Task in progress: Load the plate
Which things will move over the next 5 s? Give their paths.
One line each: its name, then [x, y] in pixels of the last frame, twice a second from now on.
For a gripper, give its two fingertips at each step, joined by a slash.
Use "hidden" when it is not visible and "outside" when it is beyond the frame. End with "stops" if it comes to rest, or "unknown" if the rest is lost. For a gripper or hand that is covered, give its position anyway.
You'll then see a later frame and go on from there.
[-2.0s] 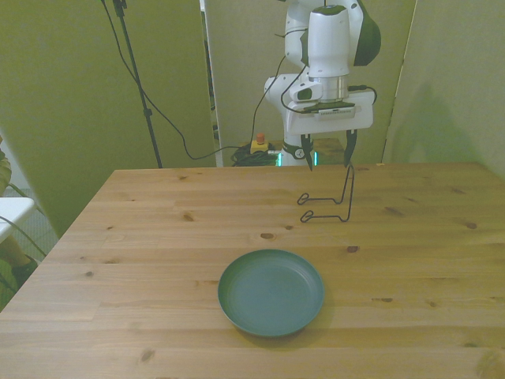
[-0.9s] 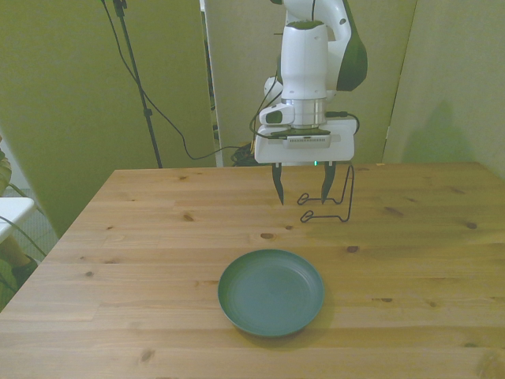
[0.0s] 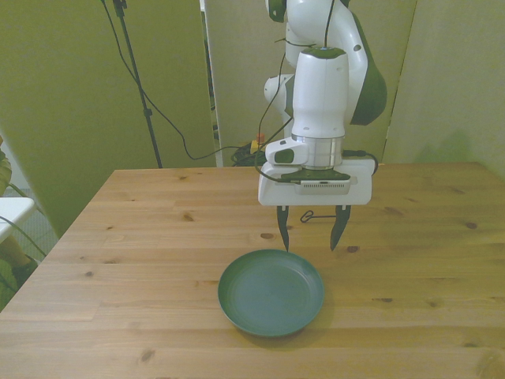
green plate: [271, 293] [271, 293] [271, 293] [271, 293] [271, 293] [271, 293] [271, 293] [271, 293] [270, 293] [267, 293] [259, 294]
robot gripper: [287, 252]/[331, 252] [277, 257]/[321, 257] [278, 265]/[323, 265] [294, 282]/[339, 281] [296, 287]/[339, 286] [297, 293]/[340, 291] [299, 297]/[341, 295] [299, 296]/[338, 295] [300, 295]/[332, 294] [300, 294]/[318, 293] [303, 294]/[309, 293]

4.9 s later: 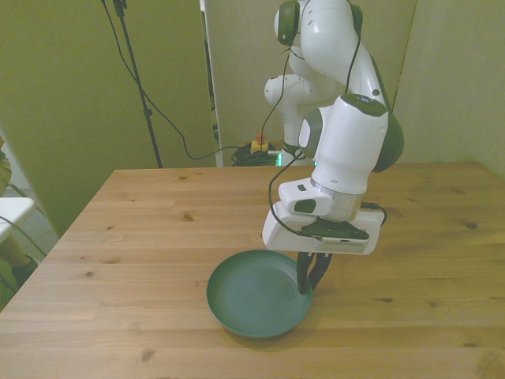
green plate: [259, 294] [259, 295] [283, 298] [318, 293] [350, 290] [408, 278] [448, 268] [463, 217] [442, 179] [421, 159] [393, 140]
robot gripper: [302, 294]/[309, 293] [306, 296]/[311, 295] [333, 287]/[337, 286] [367, 269]/[370, 268] [398, 258]/[403, 257] [454, 237]/[460, 234] [492, 221]/[499, 218] [501, 173]/[502, 170] [480, 137]/[485, 135] [456, 120]/[460, 118] [426, 106]/[430, 104]

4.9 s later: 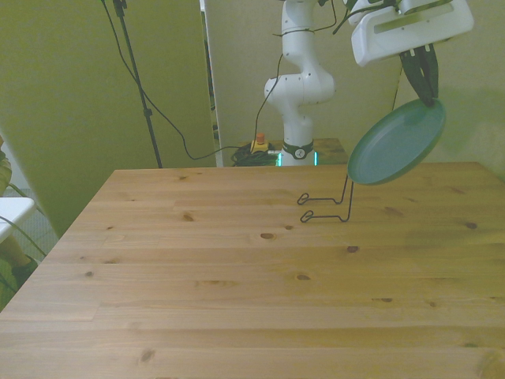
green plate: [397, 141] [378, 136] [359, 131] [333, 123] [312, 116] [313, 121] [305, 125] [296, 132] [296, 138] [299, 143] [302, 147]
robot gripper: [430, 107]/[434, 104] [410, 104]/[414, 101] [390, 101]/[393, 98] [361, 92]/[364, 90] [334, 82]/[338, 81] [333, 86]/[337, 84] [323, 89]/[327, 87] [313, 95]/[317, 94] [312, 102]/[316, 100] [313, 105]/[317, 103] [314, 109]/[318, 107]

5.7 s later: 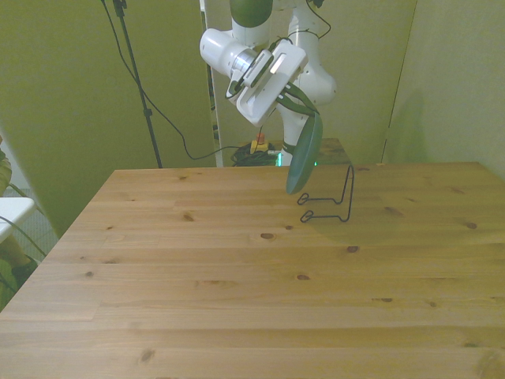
green plate: [305, 153] [316, 157] [322, 160] [322, 164] [321, 168] [321, 171] [326, 171] [329, 174] [329, 176] [329, 177] [334, 180]
robot gripper: [315, 115]/[319, 113] [326, 118]/[330, 116] [331, 121]/[334, 119] [330, 126]/[334, 123] [330, 130]/[333, 128] [330, 133]/[333, 131] [335, 132]/[338, 130] [336, 135]/[339, 133] [335, 137]/[339, 135] [335, 138]/[339, 136] [335, 144]/[343, 131]

